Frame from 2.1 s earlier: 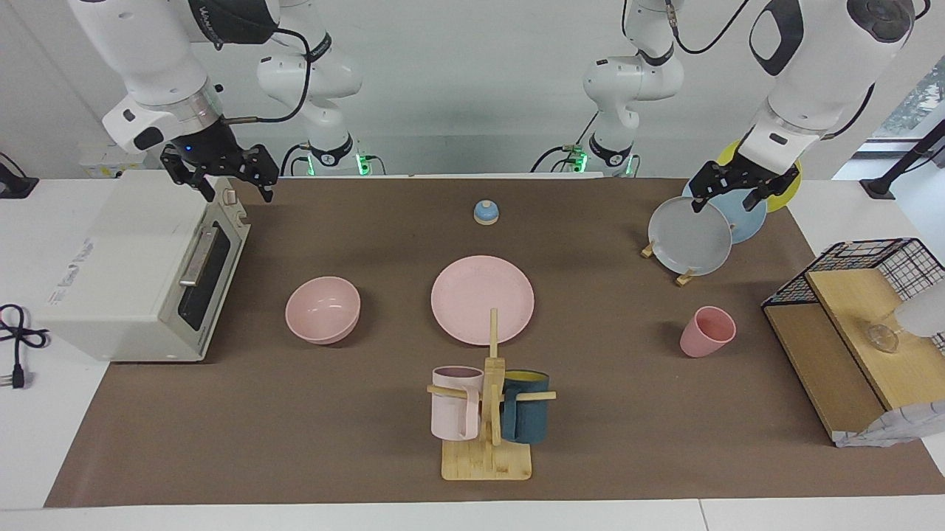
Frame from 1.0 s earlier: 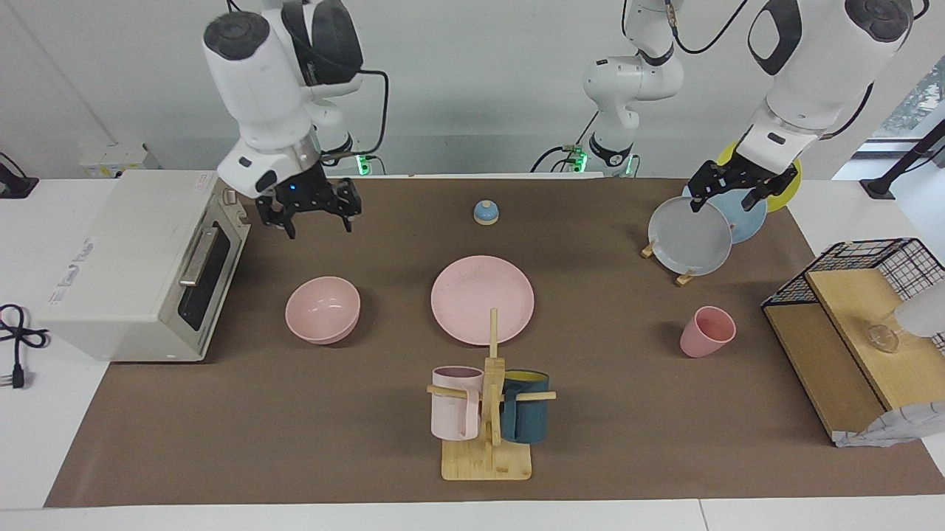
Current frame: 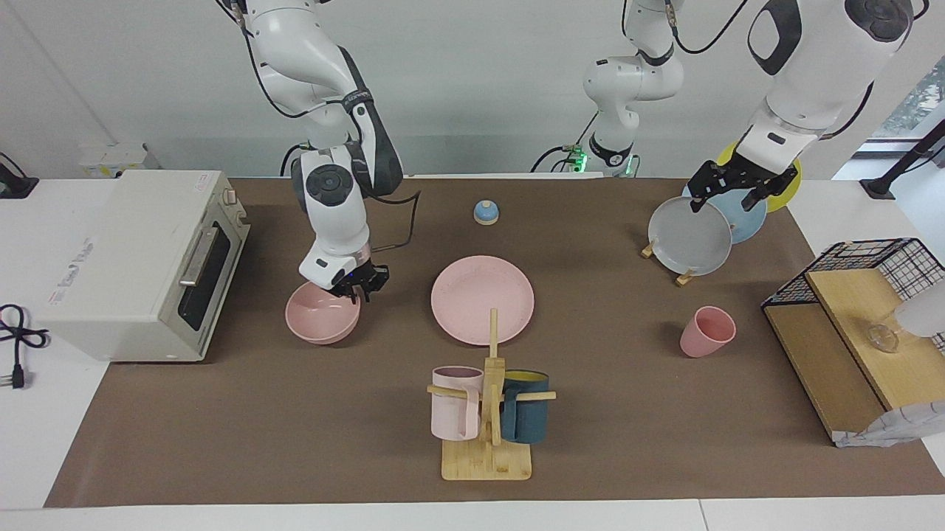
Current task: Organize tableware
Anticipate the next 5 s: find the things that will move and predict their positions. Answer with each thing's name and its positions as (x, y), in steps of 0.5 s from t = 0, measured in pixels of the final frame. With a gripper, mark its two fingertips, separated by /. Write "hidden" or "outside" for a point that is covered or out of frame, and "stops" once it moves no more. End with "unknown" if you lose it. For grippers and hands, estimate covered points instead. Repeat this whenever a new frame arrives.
pink bowl: (322, 310) (355, 289) (429, 267) (485, 272) (483, 279) stops
pink cup: (707, 332) (707, 332) (707, 332) (707, 332) (707, 332) (706, 331) (708, 329) (708, 304) (647, 272) (550, 253) (498, 253)
robot's left gripper: (697, 209)/(745, 208) (697, 210)/(745, 209) (690, 265)/(736, 263) (680, 321)/(722, 317) (671, 325)/(709, 318) (678, 328)/(694, 325) (690, 328)/(693, 327) (699, 307)/(702, 306) (630, 268)/(632, 267) (525, 248)/(527, 247) (477, 254)/(479, 253)
robot's right gripper: (354, 301)/(367, 299) (386, 282)/(388, 281) (481, 265)/(483, 265) (523, 273)/(525, 273) (512, 278)/(513, 278) (507, 279)/(509, 279) (505, 279)/(519, 278) (426, 257)/(474, 257) (269, 230)/(324, 231) (236, 214)/(287, 219) (211, 224)/(265, 223)

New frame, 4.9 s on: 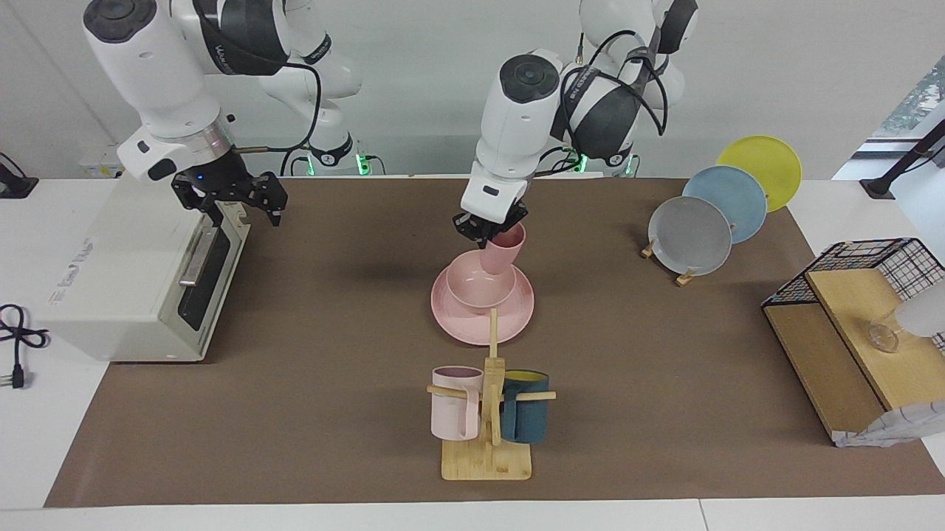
pink cup: (501, 248) (493, 264) (490, 271) (488, 276) stops
robot's left gripper: (483, 247)/(485, 246) (472, 267)/(475, 266) (471, 278)/(473, 277) (469, 286)/(471, 285) (466, 288)/(474, 285) (456, 289)/(493, 273) (516, 255)/(557, 239) (652, 234)/(698, 225) (689, 229)/(735, 225) (687, 223)/(733, 220) (691, 193)/(737, 190)
robot's right gripper: (223, 222)/(276, 222) (204, 222)/(259, 219) (199, 221)/(253, 218) (190, 216)/(244, 216) (183, 214)/(237, 215) (181, 211)/(236, 212) (182, 211)/(237, 212) (181, 211)/(236, 212) (180, 208)/(235, 209) stops

